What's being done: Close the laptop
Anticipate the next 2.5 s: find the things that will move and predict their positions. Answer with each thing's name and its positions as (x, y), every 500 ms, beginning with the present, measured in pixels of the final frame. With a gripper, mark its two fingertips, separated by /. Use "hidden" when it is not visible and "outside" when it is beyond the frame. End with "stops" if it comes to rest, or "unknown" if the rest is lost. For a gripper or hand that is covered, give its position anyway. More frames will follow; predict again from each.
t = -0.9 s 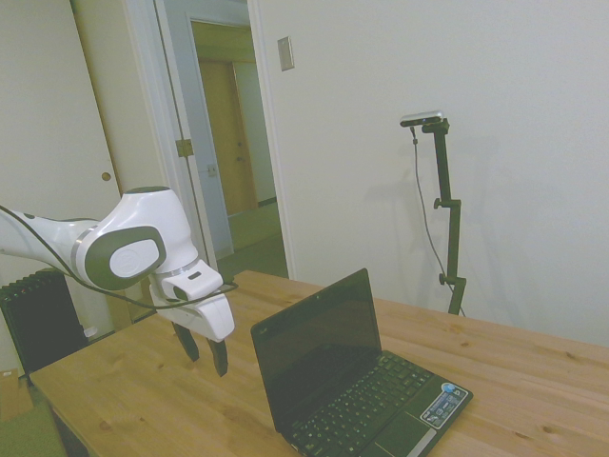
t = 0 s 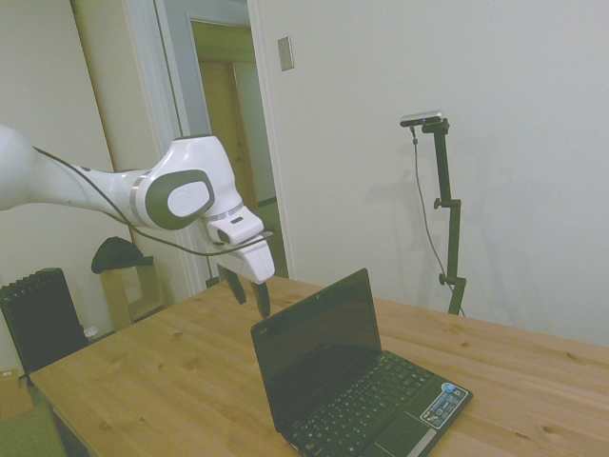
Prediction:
black laptop: (352, 375) (352, 375) (352, 375) (352, 375) (362, 390) (373, 405)
gripper: (266, 311)/(245, 298) (291, 308)/(271, 294) (290, 308)/(275, 297) (284, 311)/(277, 304) (304, 320)/(304, 320) (366, 397)/(366, 397)

